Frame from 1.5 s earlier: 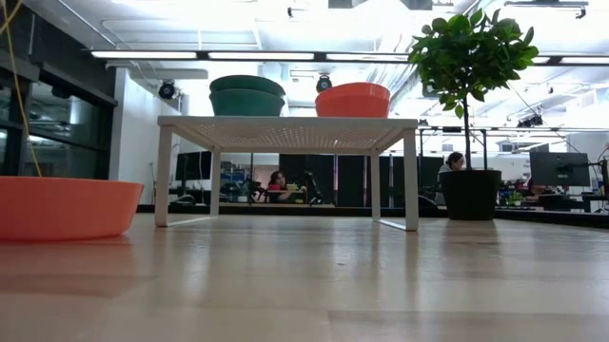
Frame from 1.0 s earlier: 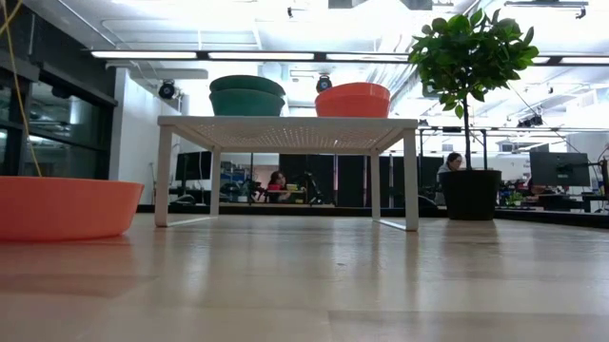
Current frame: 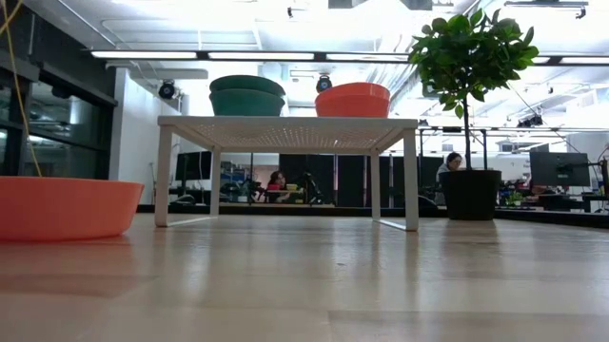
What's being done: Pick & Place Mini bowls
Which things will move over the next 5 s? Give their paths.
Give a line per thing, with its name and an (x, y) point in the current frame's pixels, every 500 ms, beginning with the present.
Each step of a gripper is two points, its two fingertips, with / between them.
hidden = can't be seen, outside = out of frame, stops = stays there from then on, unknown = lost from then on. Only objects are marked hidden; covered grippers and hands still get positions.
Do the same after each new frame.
green mini bowl: hidden hidden hidden hidden hidden hidden (43, 5) (131, 0) (187, 13) (217, 8) (241, 35)
robot's left gripper: outside outside outside outside outside outside (54, 5)/(54, 5) outside (188, 34)/(188, 34) (213, 22)/(213, 21) (235, 50)/(235, 50)

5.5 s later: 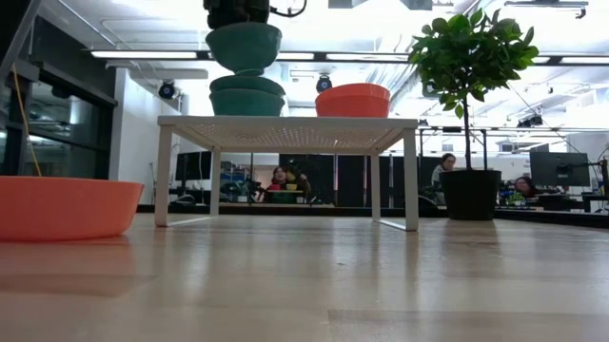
green mini bowl: (245, 48) (243, 49) (246, 61) (248, 70) (249, 77) (249, 76) (249, 76) (249, 76) (249, 78) stops
robot's left gripper: (238, 61)/(238, 60) (238, 61)/(238, 61) (244, 78)/(244, 78) (244, 81)/(244, 81) (246, 87)/(246, 87) stops

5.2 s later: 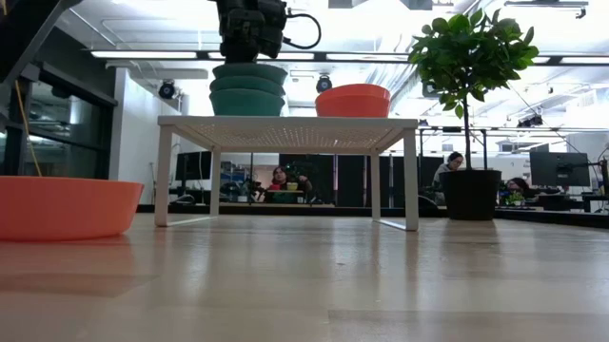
robot's left gripper: (244, 91)/(244, 90) (243, 93)/(243, 92) (245, 94)/(246, 91) (246, 95)/(245, 88) (243, 96)/(241, 91) (242, 92)/(240, 87) (251, 64)/(249, 60) (238, 41)/(238, 41) (233, 52)/(233, 52) (243, 54)/(243, 54) (237, 64)/(237, 64)

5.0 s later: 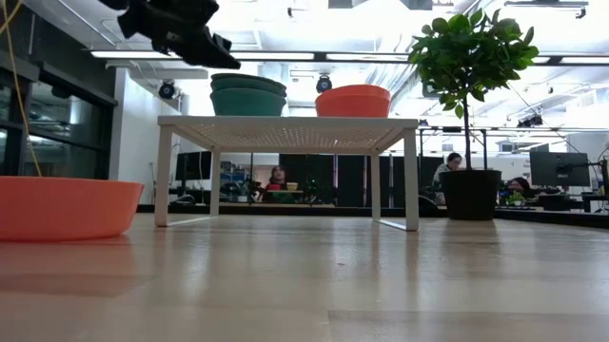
robot's left gripper: (237, 64)/(237, 64) (240, 78)/(240, 78) (240, 90)/(240, 90) (230, 63)/(230, 63) (149, 60)/(149, 60) (57, 82)/(57, 82) outside outside outside outside (19, 190)/outside

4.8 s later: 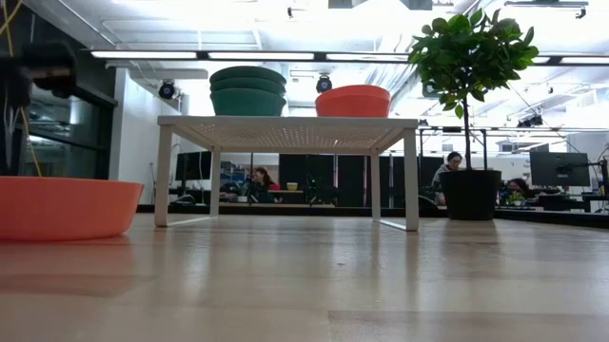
orange mini bowl: (55, 208) (55, 208) (72, 177) (115, 56) (149, 9) (176, 6) (193, 5) (207, 3) (226, 4) (245, 10) (276, 30)
robot's left gripper: (1, 166)/outside outside outside (38, 54)/(37, 54) outside outside outside outside outside outside outside/(134, 3)
robot's right gripper: outside outside outside outside outside outside outside outside outside outside (343, 11)/(342, 11)

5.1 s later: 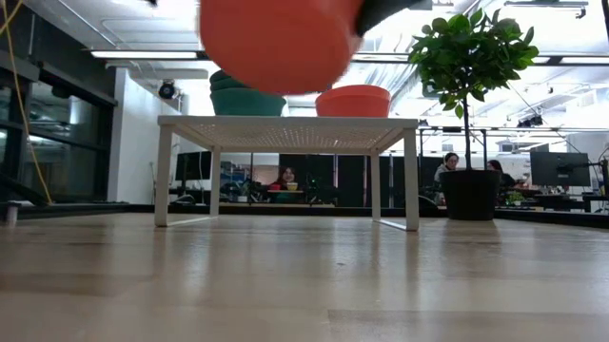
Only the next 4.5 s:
orange mini bowl: (282, 34) (321, 65) (362, 55) (380, 24) (367, 50) (358, 67) (354, 73) (353, 81) stops
robot's left gripper: outside/(153, 3) outside outside (136, 49)/(114, 58) (164, 74)/(145, 83) (169, 68)/(149, 71) (147, 53)/(129, 51) (157, 93)/(146, 91) (152, 91)/(138, 90) (154, 92)/(140, 91)
robot's right gripper: (354, 27)/(354, 27) (378, 78)/(378, 78) (410, 63)/(410, 63) (401, 31)/(401, 31) (377, 49)/(377, 49) (367, 68)/(367, 68) (367, 68)/(367, 68) (365, 82)/(365, 82) (363, 75)/(363, 75) (371, 88)/(371, 88)

